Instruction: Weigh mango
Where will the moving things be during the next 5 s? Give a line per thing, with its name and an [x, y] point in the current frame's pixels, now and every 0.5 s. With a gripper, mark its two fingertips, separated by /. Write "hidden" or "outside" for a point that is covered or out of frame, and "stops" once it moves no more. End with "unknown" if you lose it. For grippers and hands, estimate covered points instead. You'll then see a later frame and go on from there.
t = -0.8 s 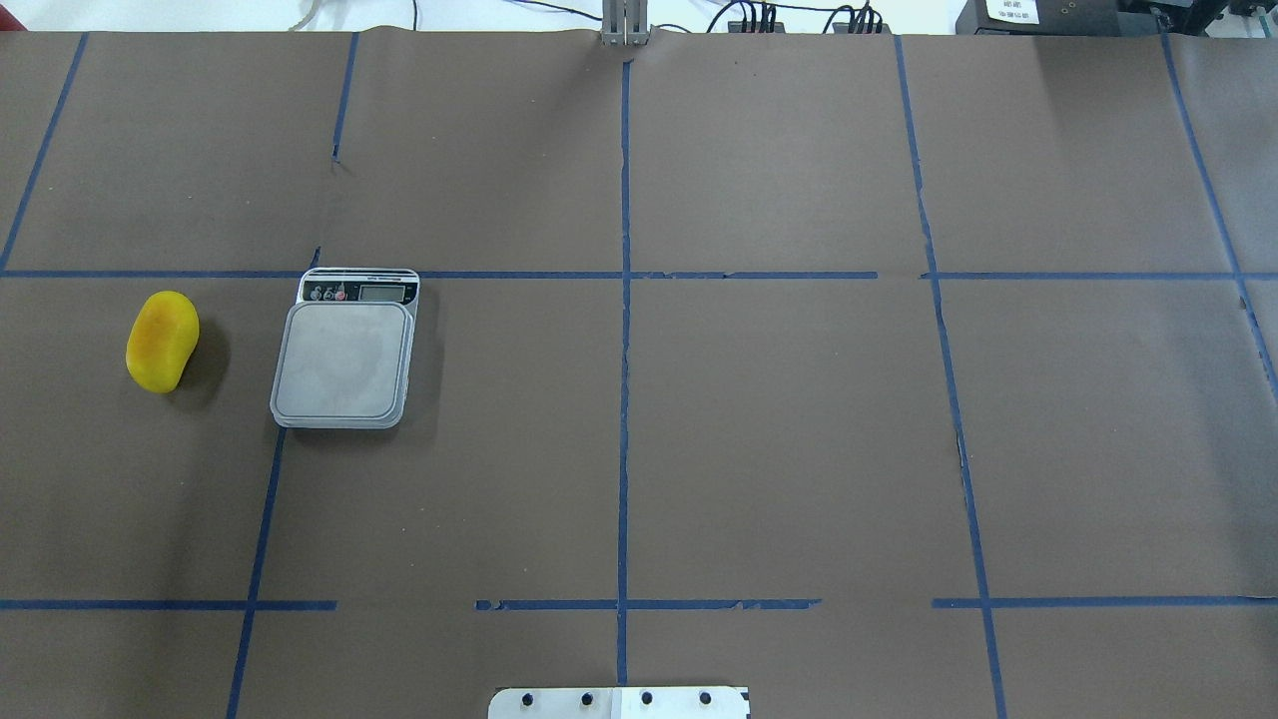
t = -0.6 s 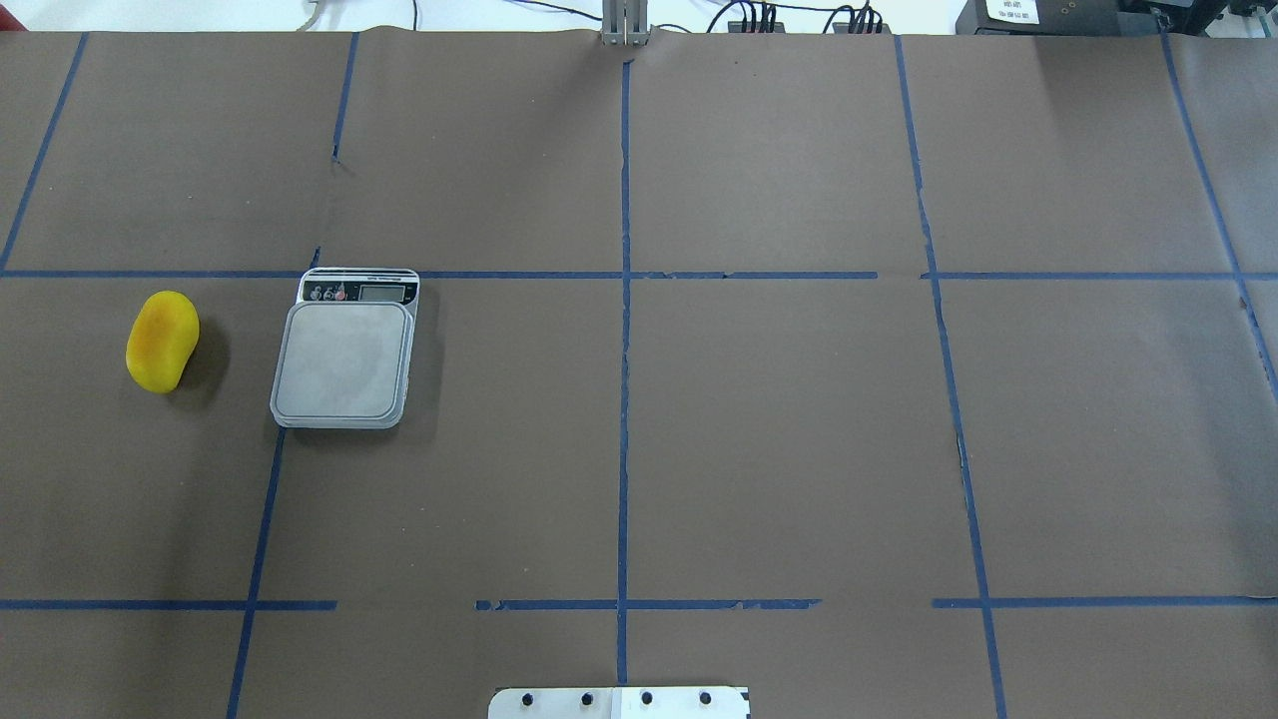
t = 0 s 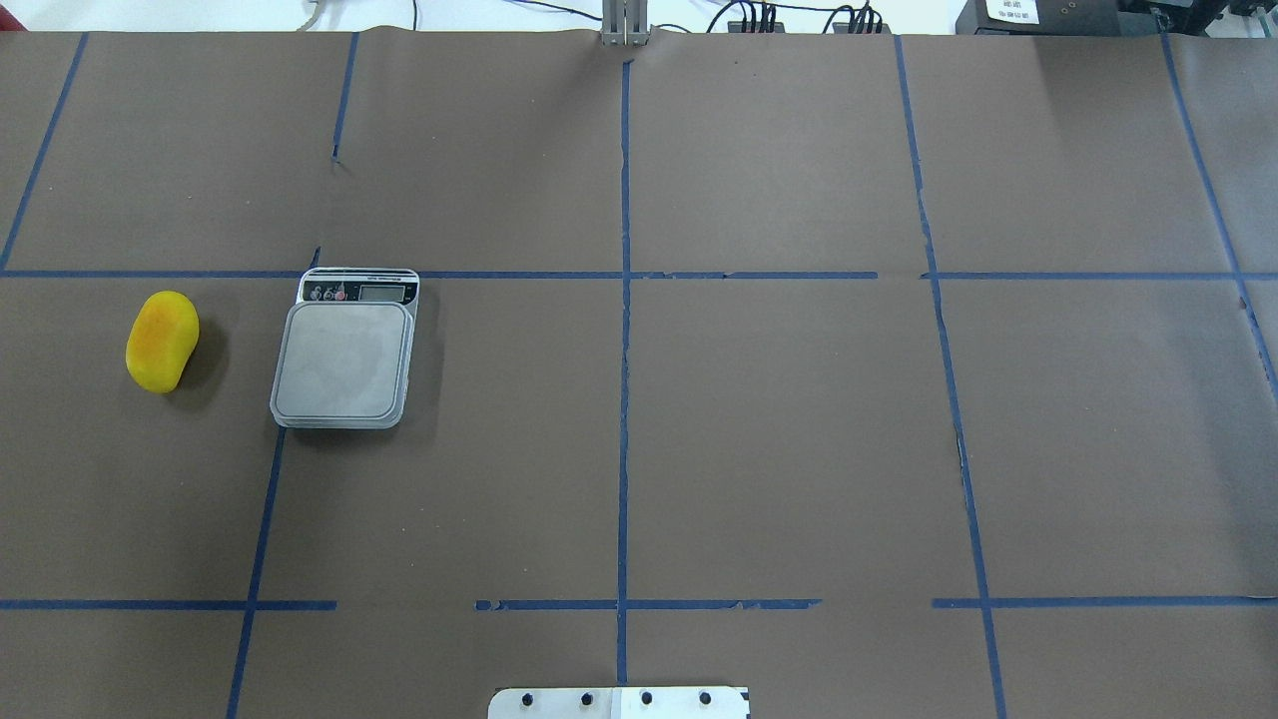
yellow mango: [162, 340] [162, 340] [162, 340] [162, 340] [162, 340] [158, 340] [143, 328] [78, 255] [179, 272] [278, 309] [318, 330]
robot's left gripper: outside outside [76, 276]/[149, 287] [106, 303]/[177, 315] [120, 326]/[187, 339] [141, 334]/[185, 342] [132, 323]/[178, 333] [40, 234]/[99, 245] [153, 265]/[213, 263] [267, 318]/[322, 315] [300, 331]/[348, 330]

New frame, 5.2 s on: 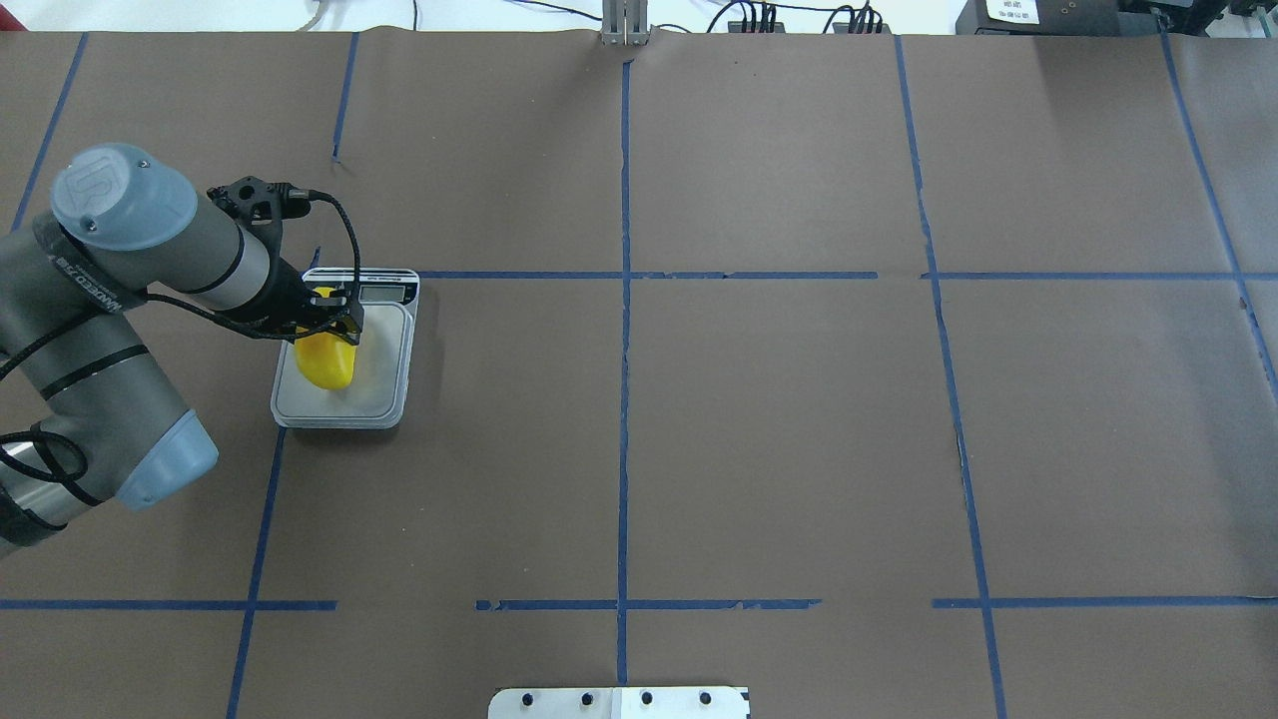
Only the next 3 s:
robot's left gripper: [305, 339]/[353, 338] [295, 341]/[366, 341] [282, 317]/[356, 320] [116, 188]/[206, 208] outside outside outside

